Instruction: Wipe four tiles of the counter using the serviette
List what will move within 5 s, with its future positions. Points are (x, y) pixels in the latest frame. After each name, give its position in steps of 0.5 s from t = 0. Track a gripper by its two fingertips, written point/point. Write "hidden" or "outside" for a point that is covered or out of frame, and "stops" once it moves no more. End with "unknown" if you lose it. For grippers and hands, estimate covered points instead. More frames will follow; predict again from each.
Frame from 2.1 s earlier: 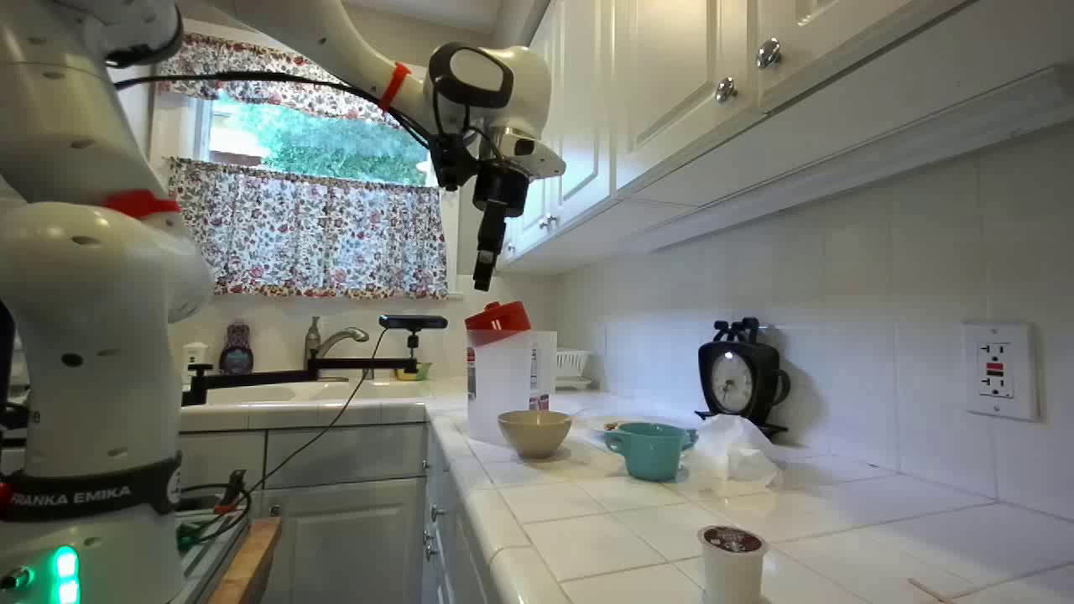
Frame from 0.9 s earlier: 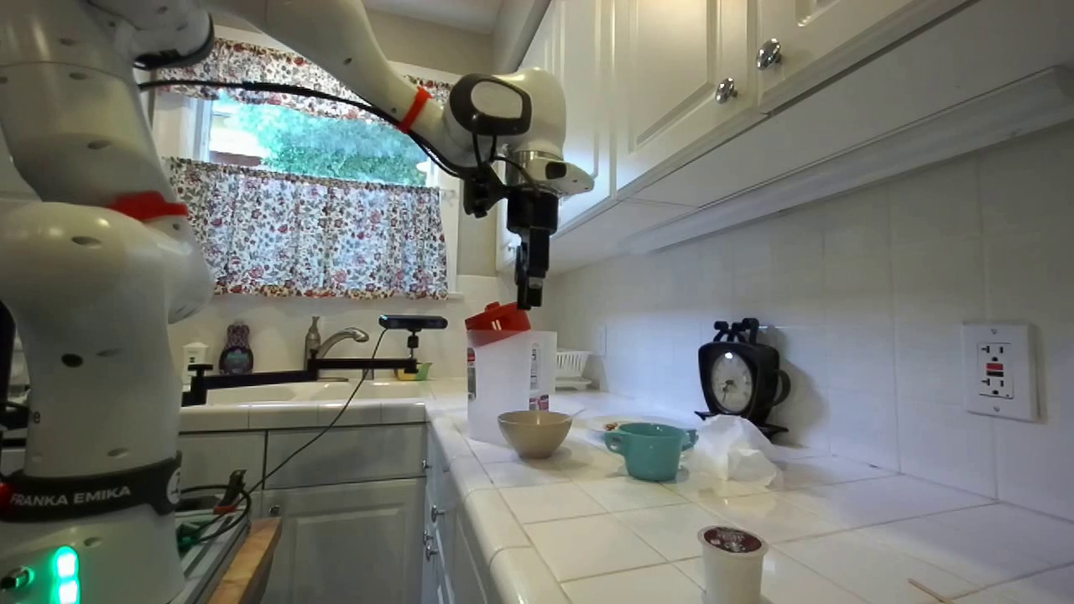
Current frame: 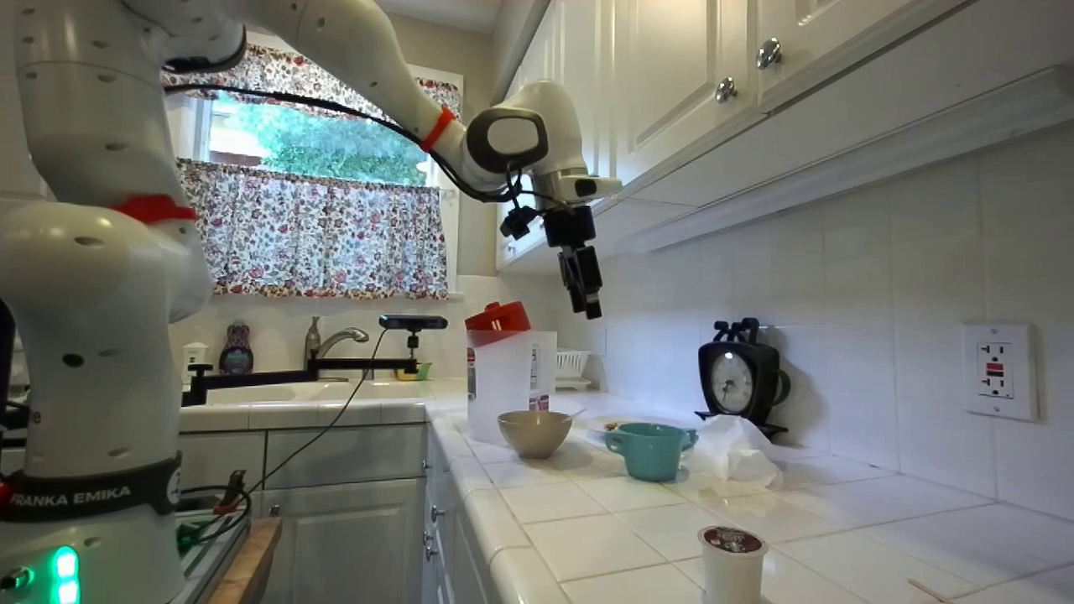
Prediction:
gripper: (595, 317)/(581, 312) (651, 355)/(632, 344) (715, 377)/(690, 366) (723, 385)/(698, 374) (729, 408)/(703, 395) (748, 429)/(719, 414) (754, 456)/(725, 439) stops

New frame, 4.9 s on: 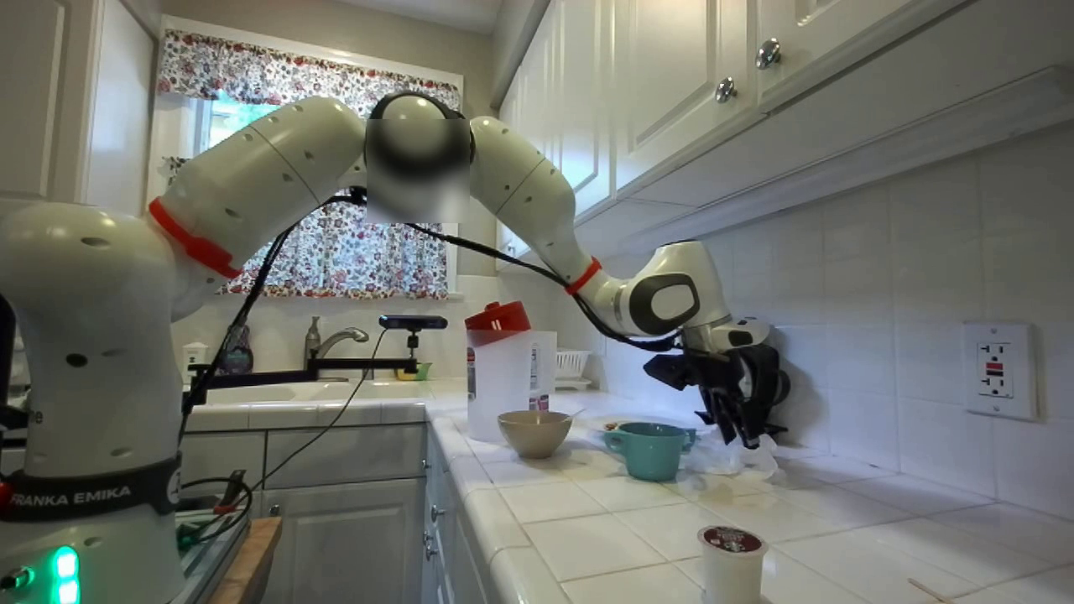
white paper serviette: (730, 453) (730, 453) (730, 453) (730, 453) (730, 453) (730, 453) (730, 456) (730, 458) (730, 453) (735, 456) (768, 469)
gripper: (755, 456)/(732, 444) (755, 456)/(732, 444) (755, 456)/(732, 444) (755, 456)/(732, 444) (755, 456)/(732, 444) (755, 456)/(732, 444) (755, 456)/(732, 444) (757, 455)/(728, 439) (754, 457)/(737, 448) (753, 457)/(752, 457) (815, 487)/(814, 486)

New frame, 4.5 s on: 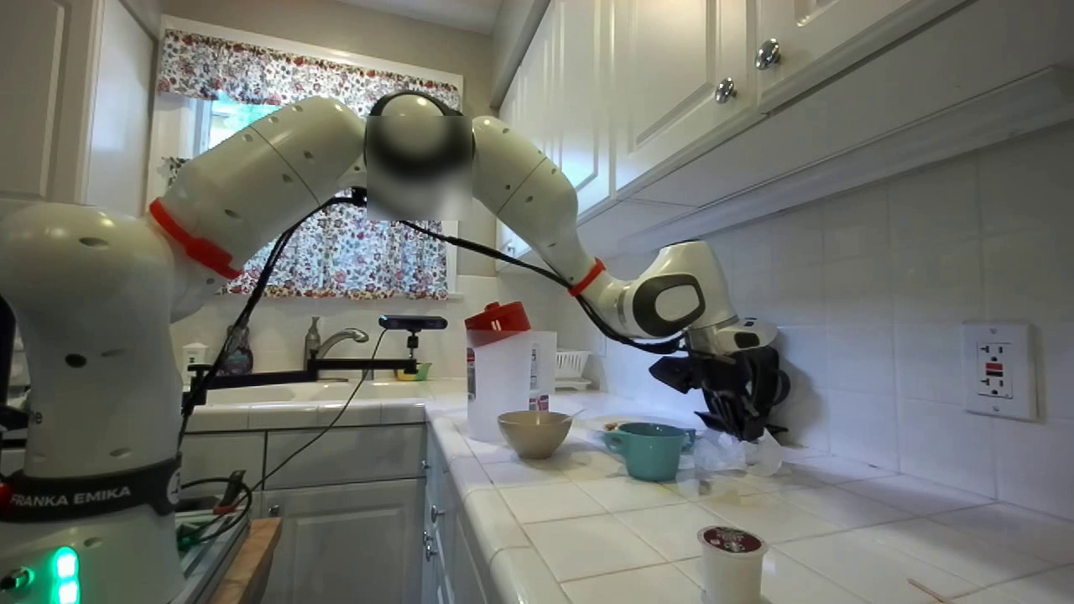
white paper serviette: (735, 456) (770, 470) (791, 479) (743, 470) (770, 485) (783, 488) (803, 496) (824, 504) stops
gripper: (755, 459)/(754, 459) (820, 489)/(819, 488) (813, 495)/(812, 495) (756, 480)/(755, 480) (799, 504)/(799, 503) (811, 505)/(811, 505) (749, 472)/(749, 472) (833, 513)/(832, 513) (817, 502)/(817, 501) (765, 475)/(764, 474) (841, 510)/(841, 510)

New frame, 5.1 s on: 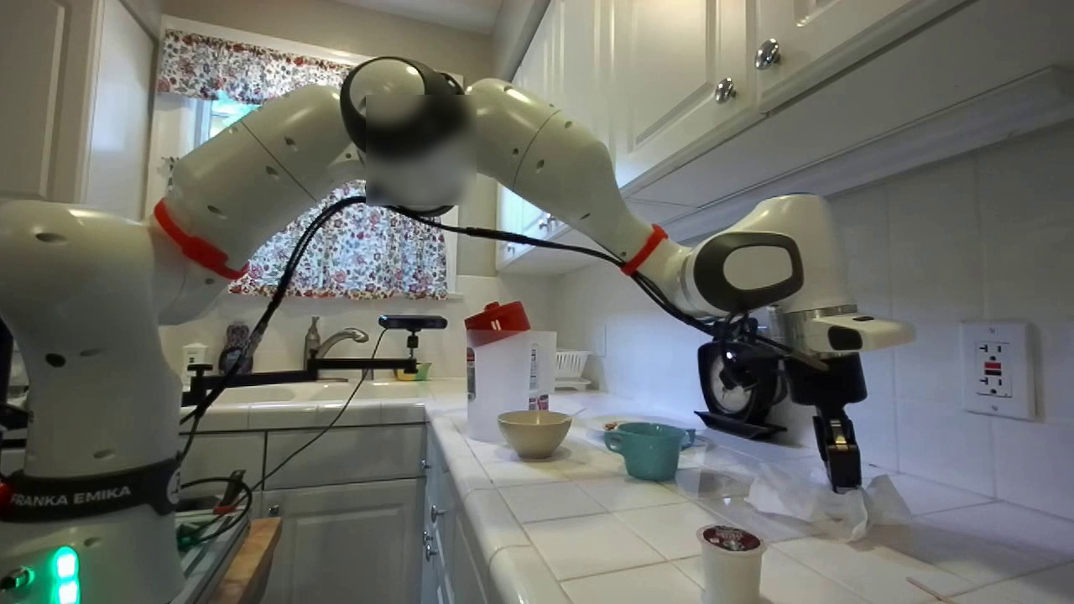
white paper serviette: (826, 502) (768, 473) (765, 471) (784, 477) (796, 475) (800, 474) (804, 472) stops
gripper: (851, 517)/(851, 516) (786, 485)/(786, 485) (777, 481)/(777, 480) (803, 493)/(803, 492) (813, 480)/(813, 480) (829, 450)/(829, 450) (827, 456)/(812, 445) (775, 444)/(751, 426) (705, 417)/(689, 406) (615, 390)/(606, 385) (551, 368)/(545, 366)

